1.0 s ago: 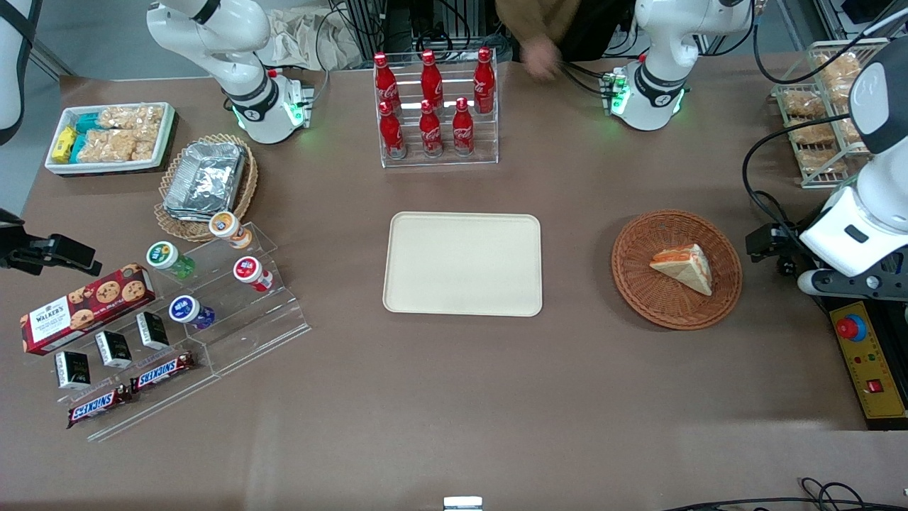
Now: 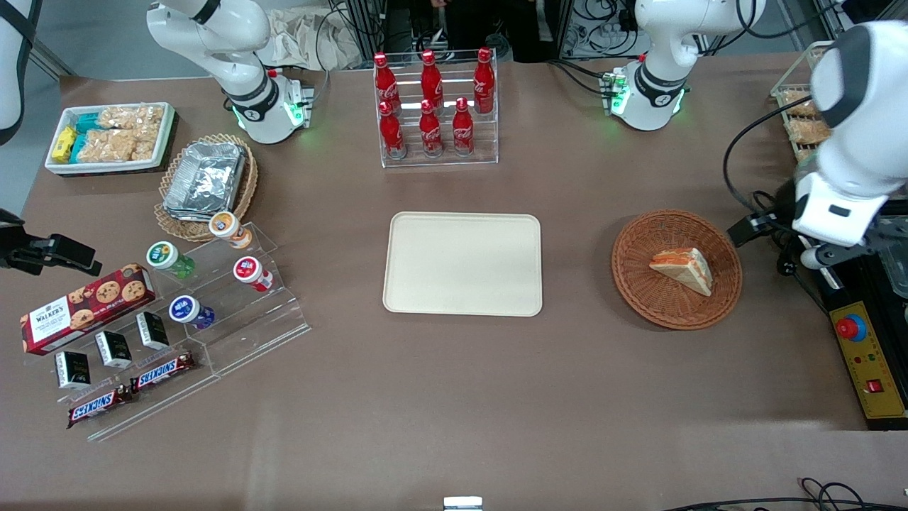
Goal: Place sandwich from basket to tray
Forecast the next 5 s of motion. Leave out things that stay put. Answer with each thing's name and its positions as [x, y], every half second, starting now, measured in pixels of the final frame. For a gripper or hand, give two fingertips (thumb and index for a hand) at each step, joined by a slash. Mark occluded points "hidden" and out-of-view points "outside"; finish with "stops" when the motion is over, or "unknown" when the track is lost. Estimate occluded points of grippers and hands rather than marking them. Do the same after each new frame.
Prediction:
triangular wrapped sandwich: [684, 267] [684, 267] [684, 267] [684, 267] [684, 266] [693, 257] [698, 239] [628, 228] hidden hidden [515, 278]
human hand: outside outside outside [316, 33]/[311, 43] [355, 28]/[349, 38] outside outside outside outside outside outside
gripper: [736, 243]/[785, 226] [702, 256]/[727, 225] [700, 268]/[718, 237] [691, 278]/[706, 245] [686, 278]/[697, 251] [697, 258]/[703, 246] [732, 234]/[738, 226] [627, 233]/[636, 229] [540, 246]/[549, 245] [510, 256]/[517, 256] [512, 263]/[534, 262]

